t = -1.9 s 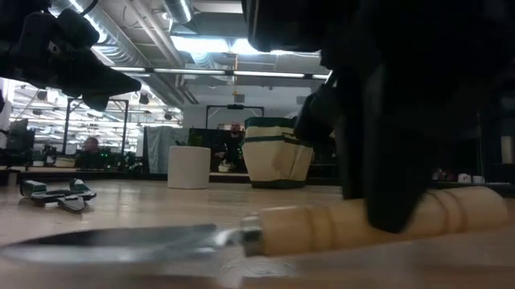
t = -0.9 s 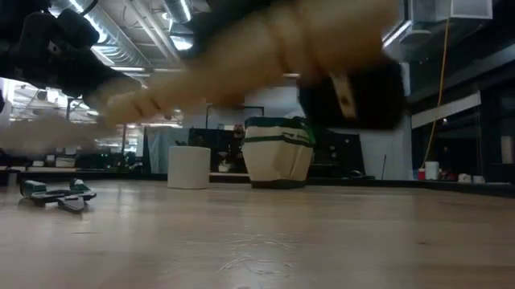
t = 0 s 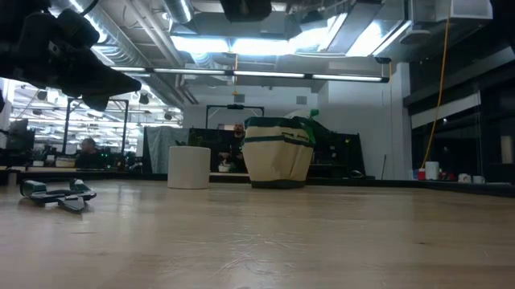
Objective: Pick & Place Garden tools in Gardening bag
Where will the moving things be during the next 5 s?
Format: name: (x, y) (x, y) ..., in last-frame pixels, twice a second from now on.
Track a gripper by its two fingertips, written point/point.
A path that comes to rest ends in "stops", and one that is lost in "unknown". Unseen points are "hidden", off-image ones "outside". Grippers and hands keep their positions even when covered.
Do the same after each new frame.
wooden-handled trowel: hidden hidden (249, 2) (277, 28) (312, 52) (332, 114) (336, 176) (348, 186) (350, 186) stops
robot's right gripper: outside outside outside (300, 26)/(302, 30) (323, 50)/(325, 53) (324, 60)/(326, 61) (319, 60)/(320, 61) (328, 39)/(329, 40) (353, 83)/(366, 85) (330, 150)/(353, 149) (326, 163)/(349, 163)

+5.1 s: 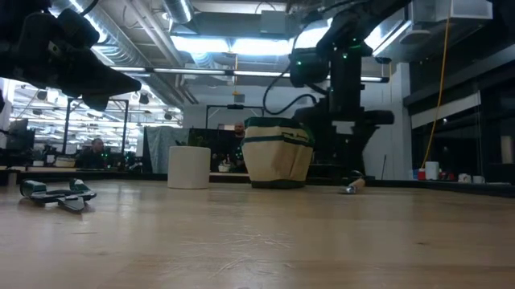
wooden-handled trowel: (352, 186) (352, 186) (352, 186) (356, 187) (366, 189) (379, 188) (366, 157) (339, 107) (295, 62) (266, 71) (255, 81)
robot's right gripper: (330, 162)/(353, 162) (341, 162)/(367, 164) (344, 173)/(369, 177) (352, 193)/(377, 194) (363, 197)/(374, 197) (366, 195)/(372, 195) (351, 162)/(355, 163) (322, 104)/(326, 106) (288, 48)/(291, 50) (256, 60)/(259, 61) (249, 74)/(251, 76)

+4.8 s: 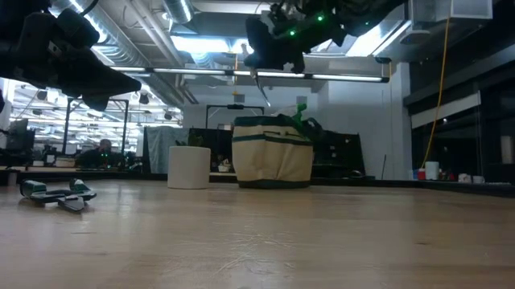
wooden-handled trowel: (254, 75) (256, 91) (253, 124) (251, 133) stops
robot's left gripper: (140, 87)/(140, 87) (140, 87)/(140, 87) (140, 87)/(140, 87) (140, 87)/(140, 87) (140, 87)/(140, 87) (140, 87)/(140, 87) (141, 81)/(141, 81) (144, 45)/(144, 45) (127, 29)/(127, 29) (114, 61)/(112, 60) (80, 118)/(77, 117)
robot's right gripper: (246, 64)/(249, 65) (247, 83)/(250, 84) (245, 87)/(250, 89) (243, 86)/(249, 88) (229, 77)/(234, 80) (211, 49)/(214, 57) outside/(199, 6) outside outside outside outside

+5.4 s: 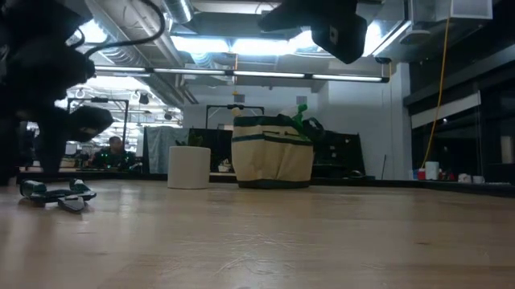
green pruning shears: (59, 195) (56, 193) (64, 193) (84, 180) (144, 124) (172, 66) (179, 25) (181, 17) (192, 18) (197, 20) (209, 21)
robot's left gripper: (59, 170)/(29, 168) (69, 185)/(28, 187) (43, 199)/(35, 199) (59, 185)/(56, 185) (127, 129)/(126, 129) (163, 70)/(163, 70) (169, 32)/(170, 31) (176, 21)/(177, 20) (182, 26)/(183, 25) (184, 27)/(184, 26) (188, 7)/outside
robot's right gripper: outside/(261, 23) (260, 5)/(265, 29) (260, 4)/(265, 28) outside/(261, 22) outside/(243, 13) (215, 11)/(234, 51) outside/(209, 32) outside/(211, 27) (209, 17)/(209, 19) (208, 19)/(208, 20) (209, 21)/(209, 21)

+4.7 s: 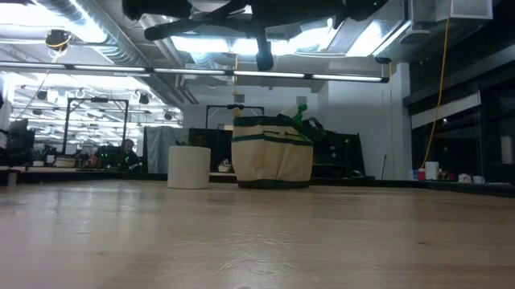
green pruning shears: (197, 21) (216, 21) (255, 21) (289, 29) (304, 58) (310, 88) (304, 112) (302, 120) hidden hidden hidden
robot's left gripper: (187, 17)/(188, 13) (188, 4)/outside (187, 6)/outside (186, 8)/outside (186, 9)/outside (185, 14)/(187, 3) (186, 24)/(190, 15) stops
robot's right gripper: (207, 20)/(207, 20) (218, 20)/(218, 20) (251, 22)/(251, 22) (288, 26)/(288, 26) (310, 54)/(310, 54) (314, 79)/(314, 79) (307, 101)/(307, 101) (302, 99)/(306, 102) (293, 89)/(301, 99) (299, 78)/(305, 91) (314, 50)/(316, 68)

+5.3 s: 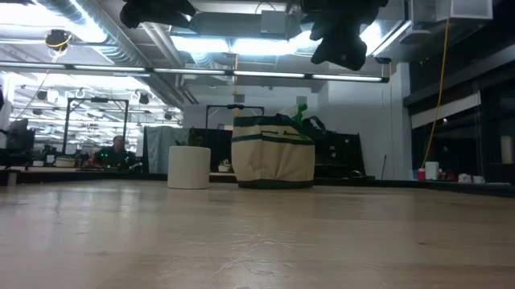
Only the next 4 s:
robot's left gripper: (186, 26)/(191, 16) (183, 26)/(188, 18) outside outside outside stops
robot's right gripper: (313, 41)/(314, 61) outside/(324, 11) outside outside outside outside stops

